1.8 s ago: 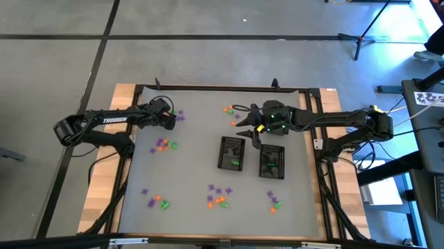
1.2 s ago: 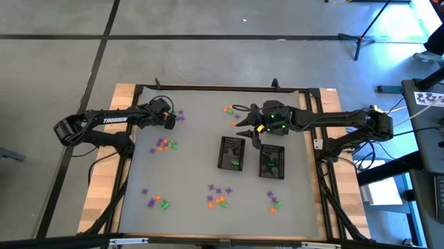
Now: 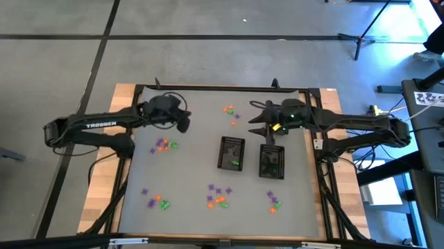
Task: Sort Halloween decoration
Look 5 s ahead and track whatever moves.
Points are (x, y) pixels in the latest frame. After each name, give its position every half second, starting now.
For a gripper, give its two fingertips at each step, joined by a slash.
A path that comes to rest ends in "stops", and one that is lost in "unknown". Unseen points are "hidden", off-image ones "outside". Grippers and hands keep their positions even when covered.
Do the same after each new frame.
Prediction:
orange Halloween decoration: hidden (214, 122) (233, 133) (244, 143) (243, 144) (243, 143) (243, 143) (247, 140) hidden hidden hidden
robot's left gripper: (193, 114)/(193, 114) (218, 125)/(218, 125) (243, 139)/(243, 139) (241, 147)/(241, 147) (242, 146)/(242, 146) (241, 146)/(241, 146) (241, 147)/(241, 147) (240, 145)/(240, 145) (227, 132)/(227, 133) (220, 127)/(220, 127) (215, 123)/(215, 123)
robot's right gripper: (249, 132)/(249, 124) (259, 132)/(260, 124) (263, 128)/(265, 121) (255, 141)/(253, 132) (244, 146)/(241, 138) (244, 149)/(240, 141) (242, 146)/(242, 145) (244, 144)/(244, 144) (261, 143)/(261, 142) (268, 152)/(269, 151) (263, 153)/(264, 147)

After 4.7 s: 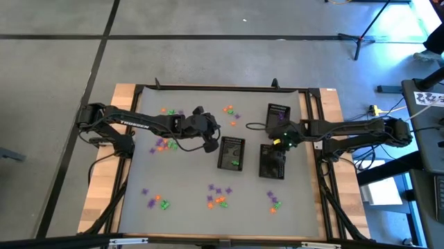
orange Halloween decoration: hidden hidden hidden (166, 119) hidden hidden hidden hidden (201, 118) (211, 117) (217, 117)
robot's left gripper: (220, 127)/(220, 127) (200, 113)/(200, 113) (179, 106)/(179, 106) (169, 108)/(171, 109) (166, 116)/(169, 118) (165, 119)/(168, 121) (166, 120)/(166, 120) (178, 112)/(178, 112) (206, 115)/(206, 115) (215, 111)/(215, 111) (220, 113)/(220, 113)
robot's right gripper: (267, 153)/(268, 151) (258, 150)/(258, 144) (253, 147)/(253, 140) (253, 146)/(253, 140) (253, 146)/(253, 139) (252, 145)/(253, 138) (252, 145)/(253, 138) (251, 141)/(252, 134) (238, 133)/(239, 126) (228, 125)/(229, 118) (216, 119)/(219, 112)

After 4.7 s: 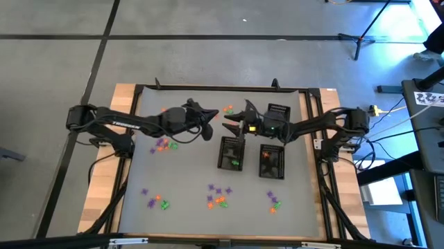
orange Halloween decoration: (216, 116) (217, 117) (218, 117) (227, 123) (237, 130) (247, 141) (257, 151) (265, 160) stops
robot's left gripper: (219, 111)/(219, 111) (220, 114)/(220, 114) (220, 115)/(220, 115) (220, 115)/(220, 115) (220, 115)/(220, 115) (220, 115)/(220, 115) (220, 116)/(220, 116) (220, 115)/(220, 115) (212, 110)/(212, 110) (195, 105)/(195, 105) (196, 108)/(196, 108)
robot's right gripper: (222, 123)/(224, 117) (215, 119)/(218, 112) (216, 119)/(216, 118) (217, 121)/(217, 120) (242, 138)/(243, 138) (269, 159)/(269, 158) (271, 163)/(271, 159) (270, 161)/(271, 157) (263, 160)/(264, 155) (255, 156)/(255, 151) (252, 153)/(252, 148)

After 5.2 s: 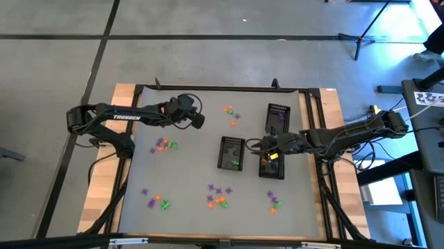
robot's left gripper: (197, 109)/(197, 109) (198, 109)/(198, 109) (197, 108)/(197, 108) (191, 109)/(191, 109) (184, 109)/(187, 111) (168, 110)/(171, 111) (163, 107)/(166, 108) (163, 109)/(167, 110) (164, 109)/(167, 111) (165, 111)/(165, 111) (172, 104)/(172, 104)

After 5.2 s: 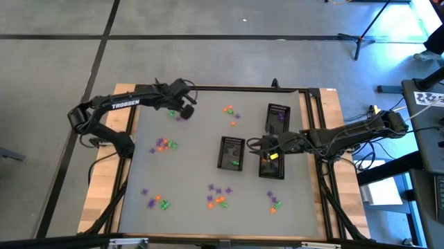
orange Halloween decoration: hidden (217, 129) (224, 139) (224, 141) (226, 141) (226, 142) (226, 142) hidden hidden (264, 168) (264, 168)
robot's left gripper: (184, 105)/(184, 105) (218, 131)/(218, 131) (221, 142)/(221, 142) (222, 144)/(222, 144) (224, 143)/(224, 143) (224, 143)/(224, 143) (223, 132)/(223, 134) (213, 123)/(215, 128) (206, 118)/(209, 123) (199, 112)/(202, 117) (179, 98)/(183, 101)
robot's right gripper: (249, 151)/(250, 146) (240, 147)/(240, 142) (229, 146)/(228, 139) (227, 146)/(226, 135) (227, 146)/(226, 136) (227, 144)/(226, 142) (228, 143)/(228, 142) (253, 148)/(253, 147) (266, 153)/(266, 151) (262, 153)/(263, 147) (249, 146)/(250, 139)

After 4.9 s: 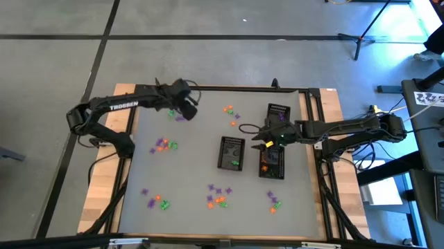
green Halloween decoration: (171, 113) (171, 113) (171, 115) (171, 117) (171, 117) (171, 118) hidden hidden (223, 162) stops
robot's left gripper: (184, 101)/(188, 104) (172, 104)/(176, 107) (173, 109)/(176, 112) (173, 112)/(176, 114) (174, 111)/(175, 112) (184, 112)/(185, 112) (227, 139)/(227, 140) (231, 141)/(232, 146) (192, 119)/(195, 124) (175, 115)/(178, 119) (167, 116)/(171, 119)

